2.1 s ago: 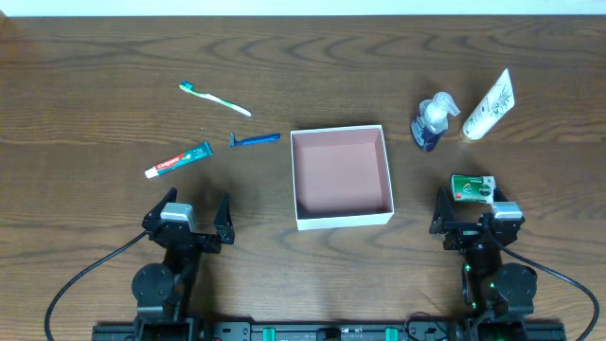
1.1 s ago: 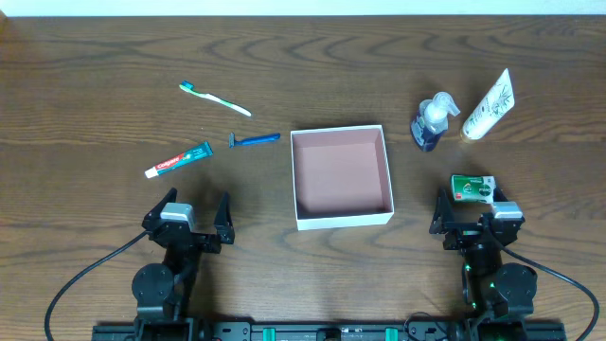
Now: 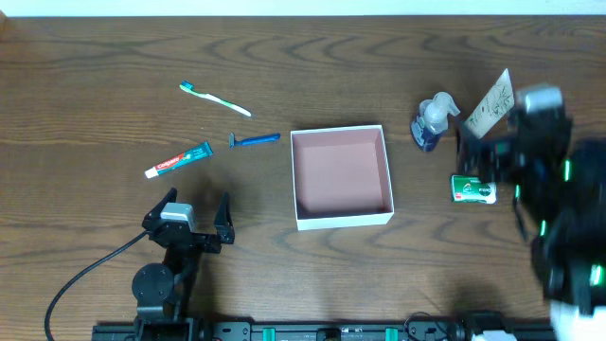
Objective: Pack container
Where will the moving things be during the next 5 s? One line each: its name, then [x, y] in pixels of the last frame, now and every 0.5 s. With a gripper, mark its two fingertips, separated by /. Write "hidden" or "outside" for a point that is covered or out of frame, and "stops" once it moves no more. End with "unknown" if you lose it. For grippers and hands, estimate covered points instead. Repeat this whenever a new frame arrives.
white lotion tube: [489, 108] [489, 108] [489, 108] [489, 108] [490, 109] [491, 112] [509, 86] [476, 74] [405, 87] [353, 115] [313, 136]
robot's right gripper: [456, 114]/[519, 99] [456, 77]/[511, 70] [505, 73]/[554, 75] [490, 83]/[520, 86] [503, 86]/[503, 86] [505, 89]/[505, 89] [539, 57]/[539, 57] [510, 47]/[510, 47] [384, 65]/[384, 65] [316, 99]/[316, 99] [307, 105]/[307, 105]

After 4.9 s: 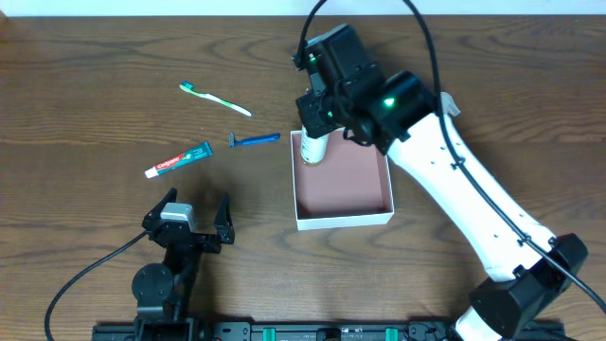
blue soap pump bottle: [433, 122] [433, 122] [433, 122] [433, 122] [433, 122] [433, 122] [432, 122] [431, 122] [432, 124] [428, 125] [418, 124]
robot's right gripper: [309, 105]/[309, 105] [301, 113]/[301, 113] [302, 117]/[302, 117] [291, 119]/[313, 115] [392, 71]/[431, 72] [431, 100]/[469, 103] [429, 111]/[455, 110] [424, 111]/[444, 109] [425, 99]/[442, 96] [430, 100]/[438, 98] [433, 93]/[441, 92]

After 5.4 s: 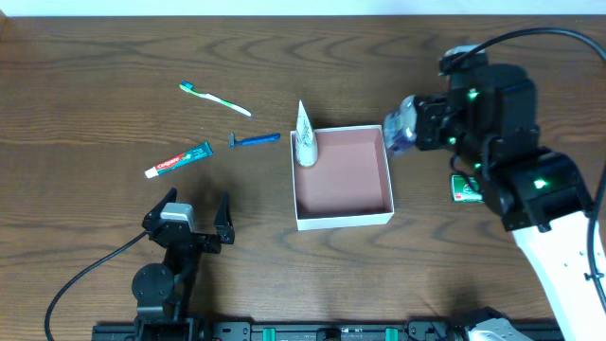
blue soap pump bottle: [409, 124] [359, 140] [347, 144] [337, 153] stops
robot's right gripper: [415, 101]/[424, 100] [364, 116]/[372, 115] [349, 121]/[357, 120] [340, 133]/[347, 132] [334, 134]/[342, 133] [327, 131]/[344, 129] [323, 121]/[348, 118] [462, 141]/[505, 155] [467, 162]/[510, 186] [458, 172]/[500, 188] [454, 177]/[495, 189]

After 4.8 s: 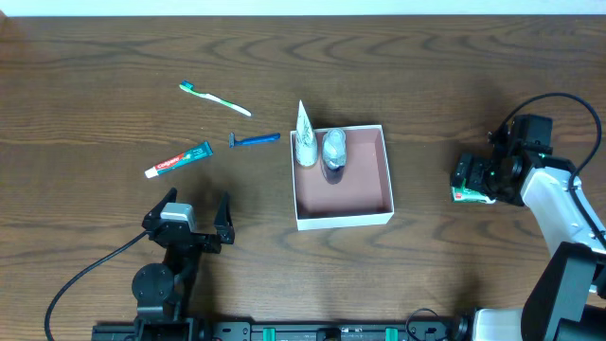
green soap bar pack: [473, 189] [473, 189] [475, 188] [476, 183] [436, 158] [316, 206] stops
robot's right gripper: [454, 174]/[495, 188] [452, 179]/[493, 190] [460, 177]/[485, 184] [461, 171]/[489, 178] [441, 129]/[473, 127] [376, 152]/[404, 137] [375, 152]/[404, 137] [376, 154]/[405, 139] [372, 158]/[401, 143] [373, 166]/[400, 152] [377, 170]/[406, 162]

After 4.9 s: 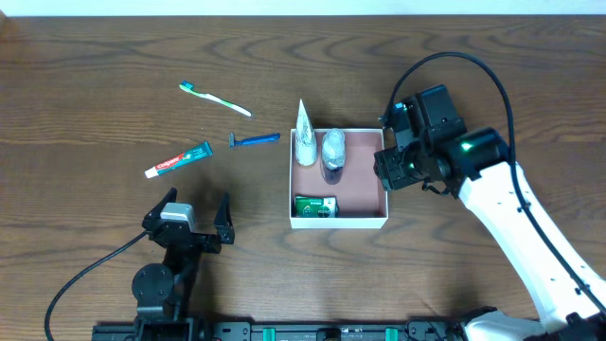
robot's left gripper: [176, 190]/[225, 194] [176, 190]/[225, 194] [176, 190]/[225, 194] [176, 190]/[225, 194] [175, 190]/[224, 194] [171, 205]/[216, 199] [159, 170]/[207, 154] [183, 147]/[209, 121] [175, 175]/[185, 136] [170, 190]/[179, 153] [155, 171]/[167, 131]
robot's right gripper: [376, 170]/[405, 161] [376, 173]/[404, 166] [384, 169]/[413, 164] [395, 147]/[430, 146] [466, 133]/[515, 150] stops

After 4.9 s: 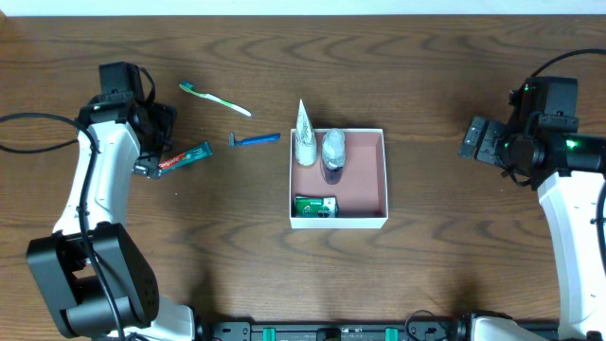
Colgate toothpaste tube: [180, 160] [180, 160] [178, 161] [178, 173] [177, 181] [176, 181] [168, 158] [244, 146] [323, 140] hidden hidden
robot's left gripper: [153, 164]/[165, 124] [167, 196]/[182, 161] [168, 189]/[183, 155] [173, 183]/[182, 163] [175, 190]/[182, 180] [175, 187]/[181, 182] [165, 162]/[172, 157] [237, 141]/[247, 140] [328, 147]/[339, 150] [372, 159]/[382, 161] [371, 155]/[381, 157]

